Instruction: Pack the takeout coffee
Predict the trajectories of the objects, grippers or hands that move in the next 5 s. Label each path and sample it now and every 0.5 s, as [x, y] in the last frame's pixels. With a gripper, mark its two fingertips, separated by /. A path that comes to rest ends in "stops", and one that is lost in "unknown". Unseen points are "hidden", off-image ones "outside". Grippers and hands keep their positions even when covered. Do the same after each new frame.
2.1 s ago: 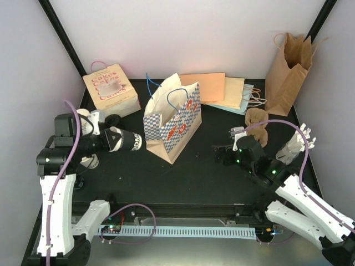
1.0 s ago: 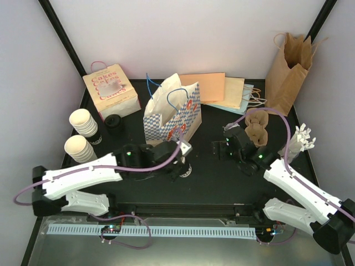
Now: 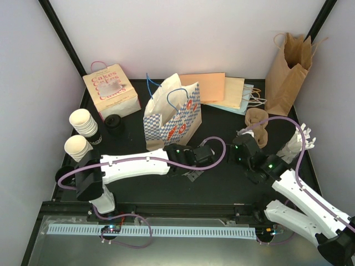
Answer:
blue checkered paper bag: [172, 119] [172, 119] [172, 119] [172, 119] [172, 119] [173, 118] [173, 117] [173, 115] [173, 112] stops
robot's left gripper: [194, 166]/[194, 166] [192, 166]/[196, 170] [190, 156]/[202, 168] [169, 156]/[188, 167] [160, 165]/[178, 172] [160, 165]/[174, 167] [164, 160]/[174, 161] [160, 155]/[170, 156] [155, 150]/[164, 151] [151, 148]/[162, 148] [144, 152]/[161, 154]
robot's right gripper: [222, 148]/[243, 150] [223, 147]/[244, 150] [222, 147]/[244, 150] [220, 144]/[242, 145] [218, 145]/[240, 146] [217, 145]/[239, 146] [216, 144]/[237, 145] [216, 144]/[237, 145] [216, 145]/[237, 145] [216, 145]/[237, 145] [217, 142]/[239, 143]

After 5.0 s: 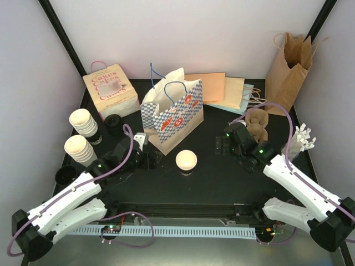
robot's left gripper: [144, 152]/[161, 154] [140, 151]/[158, 154] [141, 151]/[159, 155] [141, 151]/[159, 154] [147, 155]/[163, 160] [148, 158]/[163, 162] [149, 158]/[164, 163] [150, 159]/[165, 164] [152, 159]/[166, 165] [145, 153]/[162, 156] [120, 145]/[139, 141]
robot's right gripper: [217, 142]/[239, 142] [219, 137]/[242, 138] [219, 137]/[241, 138] [219, 136]/[242, 137] [221, 137]/[244, 137] [250, 128]/[272, 137] [263, 119]/[286, 131] [260, 135]/[279, 144] [245, 153]/[265, 160] [236, 152]/[255, 160] [230, 146]/[250, 152]

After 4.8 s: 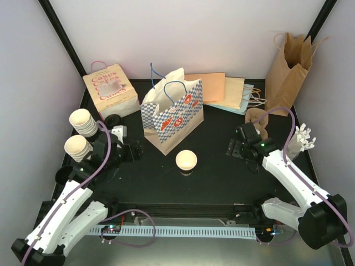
black plastic cup lid: [113, 121] [113, 121] [113, 121] [113, 121] [113, 121] [113, 121] [113, 121] [114, 121] [115, 121] [116, 121] [120, 122]
robot's left gripper: [125, 146]/[144, 144] [118, 141]/[137, 136] [108, 129]/[128, 121] [109, 125]/[128, 118] [104, 126]/[122, 118] [104, 125]/[120, 117] [103, 123]/[119, 115] [104, 124]/[119, 117] [106, 127]/[119, 121] [107, 127]/[120, 121] [113, 122]/[127, 116]
robot's right gripper: [231, 148]/[251, 154] [227, 144]/[248, 148] [224, 144]/[244, 147] stops

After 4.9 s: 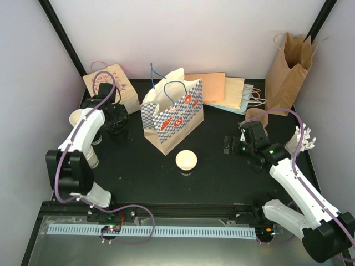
black plastic cup lid: [118, 121] [137, 138] [161, 157] [176, 160] [180, 159] [182, 160] [185, 160] stops
robot's left gripper: [111, 123]/[125, 117] [129, 136]/[144, 133] [156, 157]/[170, 161] [169, 154]/[182, 162] [172, 149]/[185, 159] [175, 150]/[187, 162] [181, 152]/[192, 164] stops
robot's right gripper: [223, 143]/[243, 145] [223, 142]/[243, 144] [223, 143]/[244, 146] [224, 143]/[244, 146] [223, 138]/[243, 140] [221, 138]/[241, 138] [216, 143]/[234, 142] [215, 144]/[234, 143] [215, 145]/[233, 144] [213, 148]/[231, 146] [211, 149]/[228, 148]

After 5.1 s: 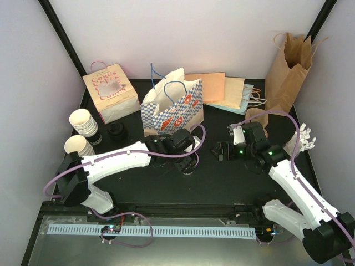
robot's left gripper: [182, 152]/[193, 164] [184, 150]/[194, 163] [184, 149]/[195, 162] [184, 150]/[195, 162] [184, 150]/[194, 163] [184, 151]/[194, 164] [184, 151]/[195, 164] [185, 150]/[196, 164] [185, 148]/[198, 164] [180, 141]/[196, 157] [152, 136]/[171, 143]
robot's right gripper: [210, 150]/[227, 149] [209, 151]/[226, 150] [209, 151]/[226, 150] [209, 151]/[225, 150] [209, 152]/[225, 151] [208, 153]/[225, 152] [206, 156]/[221, 156] [202, 157]/[211, 158] [203, 154]/[213, 155] [204, 153]/[215, 152] [191, 156]/[208, 148]

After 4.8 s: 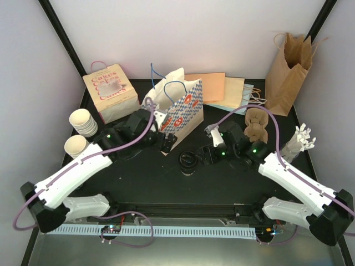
robot's left gripper: [157, 130]/[176, 139] [152, 142]/[170, 148] [158, 145]/[173, 148] [162, 149]/[175, 151] [164, 151]/[176, 153] [167, 153]/[178, 155] stops
robot's right gripper: [194, 155]/[208, 149] [188, 158]/[206, 147] [184, 161]/[203, 150] [180, 164]/[198, 152] [180, 164]/[197, 154] [179, 165]/[195, 154] stops

